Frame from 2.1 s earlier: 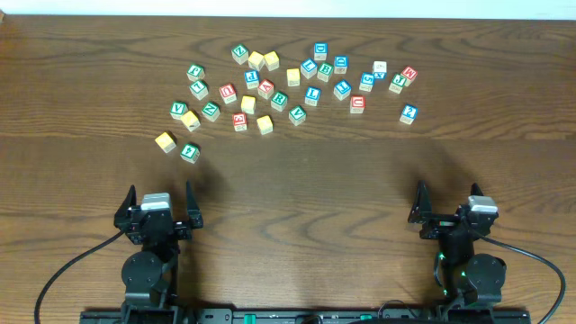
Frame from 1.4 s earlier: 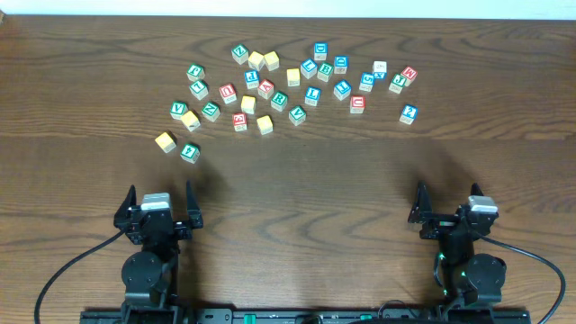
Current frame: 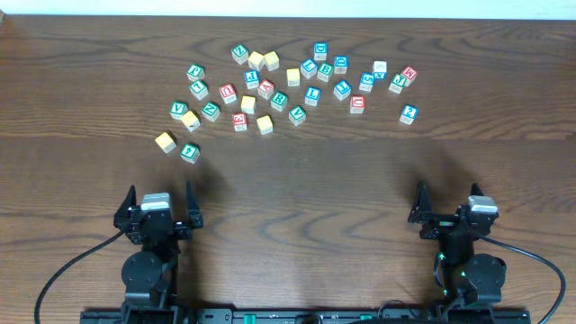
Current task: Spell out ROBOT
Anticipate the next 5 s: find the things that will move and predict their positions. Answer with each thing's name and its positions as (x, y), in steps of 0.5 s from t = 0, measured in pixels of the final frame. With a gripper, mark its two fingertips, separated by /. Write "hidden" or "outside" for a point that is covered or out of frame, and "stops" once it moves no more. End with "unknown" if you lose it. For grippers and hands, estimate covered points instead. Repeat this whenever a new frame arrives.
robot's left gripper: (134, 187)/(185, 183) (134, 187)/(185, 183) (134, 187)/(185, 183) (134, 187)/(185, 183) (147, 183)/(197, 184) (153, 154)/(204, 161) (163, 137)/(212, 146) (161, 121)/(211, 131) (158, 117)/(210, 127) (159, 108)/(210, 118) (161, 98)/(211, 108)
robot's right gripper: (422, 181)/(471, 184) (422, 181)/(471, 184) (422, 181)/(471, 184) (422, 181)/(471, 184) (422, 181)/(471, 184) (422, 181)/(471, 184) (423, 180)/(472, 183) (416, 180)/(465, 178) (413, 167)/(462, 163) (405, 141)/(452, 138) (401, 129)/(446, 127)

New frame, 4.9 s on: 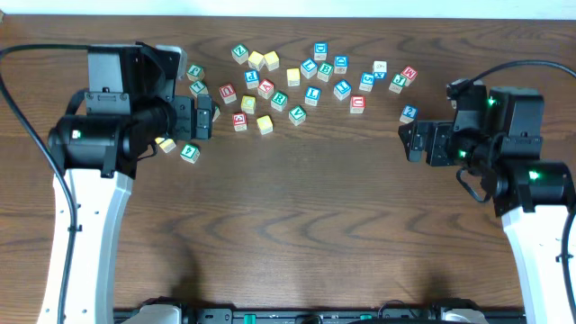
robot's left gripper: (160, 98)/(210, 108) (161, 102)/(211, 110) (161, 103)/(211, 110) (150, 96)/(201, 96) (143, 85)/(194, 82) (139, 87)/(190, 80) (143, 90)/(193, 83) (145, 90)/(195, 83) (155, 98)/(201, 90) stops
robot's right gripper: (401, 129)/(447, 127) (396, 132)/(440, 130) (393, 134)/(434, 132) (381, 110)/(423, 109) (354, 91)/(395, 90) (351, 88)/(384, 89) (347, 86)/(382, 89) (345, 84)/(380, 87) (344, 86)/(381, 89) stops

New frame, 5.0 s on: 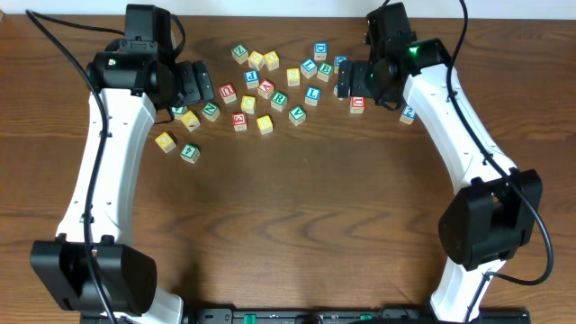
robot's left gripper: (156, 96)/(203, 88) (161, 101)/(206, 93) (169, 99)/(214, 91) (181, 96)/(227, 89) (187, 96)/(233, 89) (187, 96)/(233, 88) (193, 98)/(238, 91) (204, 101)/(249, 96) stops
robot's right gripper: (342, 86)/(384, 90) (342, 86)/(384, 90) (342, 86)/(384, 90) (342, 86)/(384, 90) (342, 86)/(384, 90) (342, 86)/(384, 90) (342, 86)/(384, 90) (342, 86)/(384, 90) (354, 91)/(397, 97) (376, 91)/(418, 100) (377, 91)/(417, 99)

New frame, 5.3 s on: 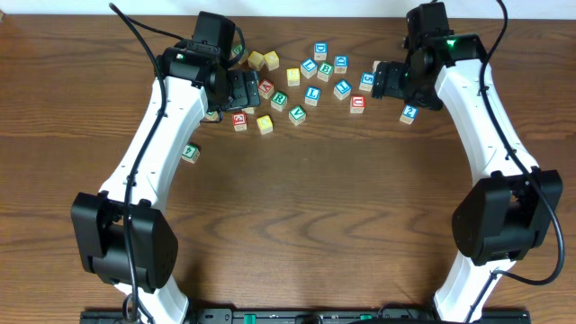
robot's left gripper: (204, 101)/(249, 96) (206, 93)/(250, 87) (208, 84)/(251, 79) (209, 77)/(252, 75) (214, 63)/(256, 61) (234, 54)/(274, 58) (237, 59)/(276, 63) (252, 77)/(282, 86) (265, 84)/(288, 95) (269, 87)/(289, 97) (273, 88)/(288, 96)
robot's right gripper: (377, 90)/(417, 99) (376, 85)/(416, 95) (371, 83)/(413, 94) (371, 83)/(413, 94) (371, 83)/(413, 93) (371, 83)/(413, 93) (371, 83)/(413, 93) (371, 83)/(413, 93) (368, 84)/(410, 94) stops

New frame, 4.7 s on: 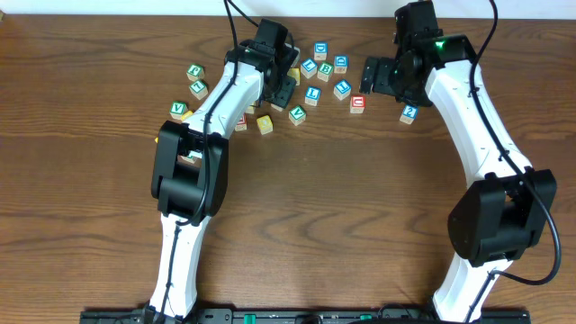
robot's left gripper: (271, 87)/(287, 95) (272, 87)/(288, 95) (260, 83)/(279, 93) (257, 95)/(277, 102) (255, 99)/(277, 103) (259, 91)/(278, 96) (260, 91)/(278, 96) (263, 91)/(276, 95) (262, 95)/(274, 99) stops

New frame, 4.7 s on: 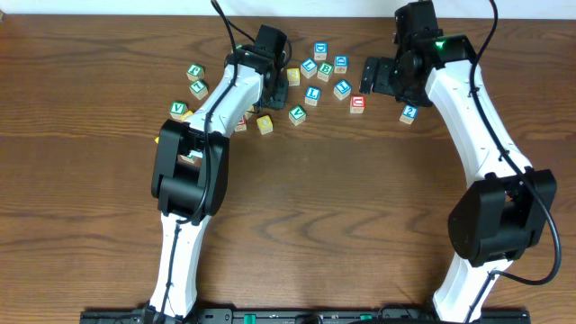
green R block: hidden hidden hidden hidden hidden hidden (239, 178) (245, 179) (254, 180) hidden hidden
robot's left gripper: (262, 96)/(274, 99) (262, 98)/(274, 101) (263, 97)/(273, 99) (256, 61)/(268, 64) (233, 101)/(246, 102) (224, 150)/(237, 151) (230, 173)/(242, 175) (240, 184)/(251, 186) (247, 179)/(258, 180) stops

